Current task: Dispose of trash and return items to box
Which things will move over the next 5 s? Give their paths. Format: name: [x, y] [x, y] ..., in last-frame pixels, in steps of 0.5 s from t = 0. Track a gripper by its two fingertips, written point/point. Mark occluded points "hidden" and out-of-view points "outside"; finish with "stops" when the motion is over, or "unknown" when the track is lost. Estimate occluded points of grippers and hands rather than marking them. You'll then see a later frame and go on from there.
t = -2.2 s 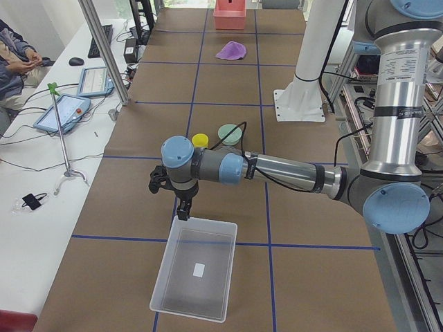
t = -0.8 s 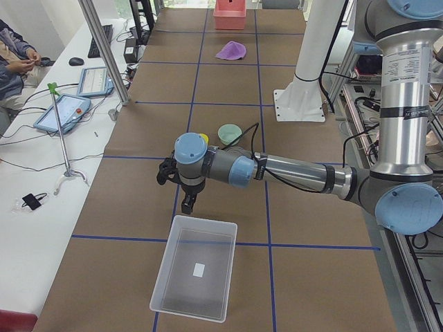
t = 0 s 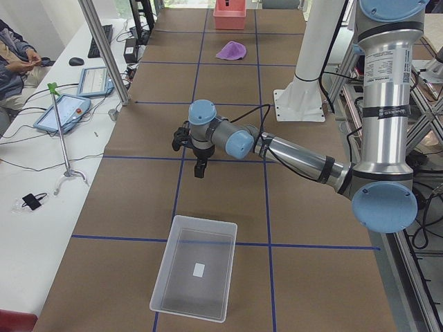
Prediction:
robot's left gripper: [200, 178]/[207, 159] [204, 169]/[209, 151] [207, 164]/[211, 146] [213, 155]/[216, 138] [226, 146]/[228, 131] [229, 146]/[231, 133] stops
robot's right gripper: [227, 1]/outside [224, 21]/[226, 15] [228, 36]/[230, 29] [230, 44]/[231, 37] [230, 43]/[230, 41] [226, 22]/[226, 22] [223, 3]/[223, 3] [225, 21]/[226, 17] [226, 38]/[228, 32] [228, 46]/[230, 40] [230, 47]/[231, 43]

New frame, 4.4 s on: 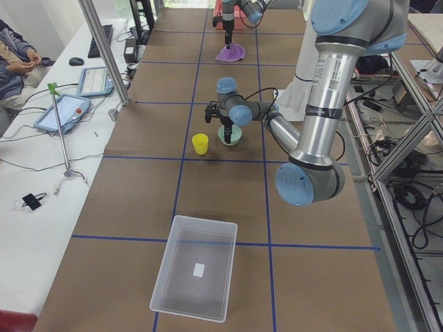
pale green bowl: [230, 135] [230, 135] [230, 135] [230, 134] [232, 132] [233, 130] [219, 144] [200, 164] [181, 184] [184, 221] [187, 250]
purple cloth: [231, 53] [231, 48] [231, 44] [230, 37] [229, 21] [228, 6] [229, 5] [232, 9] [234, 14] stops
robot's left gripper: [228, 143]/[230, 132] [228, 142]/[230, 131] [229, 144]/[230, 132] [230, 145]/[230, 134] [231, 148]/[231, 139] [234, 140]/[234, 140] [223, 126]/[223, 126] [201, 139]/[201, 139] [175, 190]/[175, 189] [169, 240]/[169, 240] [182, 260]/[182, 260]
robot's right gripper: [228, 45]/[230, 39] [230, 47]/[231, 42] [231, 42]/[231, 42] [227, 21]/[227, 21] outside outside outside outside outside outside [224, 1]/outside

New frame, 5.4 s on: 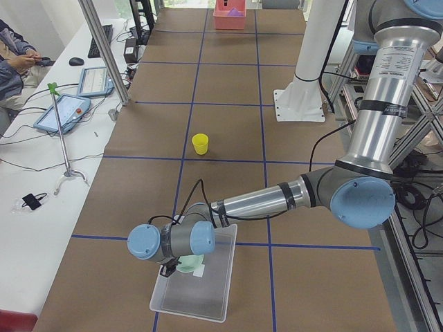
yellow cup: [200, 144] [200, 144] [200, 144] [200, 144] [200, 144] [200, 144] [199, 143] [192, 139] [190, 175] [189, 221] [187, 266]
robot's left gripper: [177, 260]/[181, 251] [162, 214]/[168, 192] [191, 161]/[193, 143] [201, 148]/[202, 132] [197, 152]/[198, 137] [200, 155]/[200, 140] [201, 155]/[201, 147] [197, 144]/[197, 144] [173, 172]/[173, 171] [166, 238]/[167, 237] [182, 285]/[182, 284]

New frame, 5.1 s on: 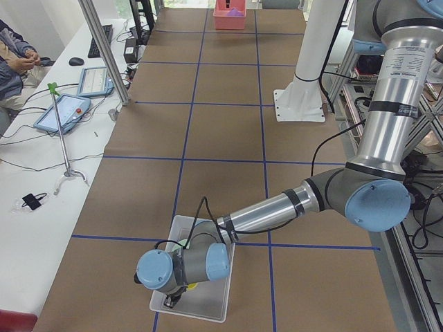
yellow cup: [187, 278] hidden hidden hidden hidden hidden hidden hidden [201, 288] stops
robot's left gripper: [186, 291]/[187, 290] [198, 300]/[198, 299] [199, 301]/[200, 300] [199, 302]/[200, 301] [200, 300]/[200, 299] [198, 302]/[201, 292] [185, 296]/[194, 270] [179, 259]/[189, 233] [192, 228]/[199, 203] [195, 218]/[200, 194] [196, 218]/[201, 195]

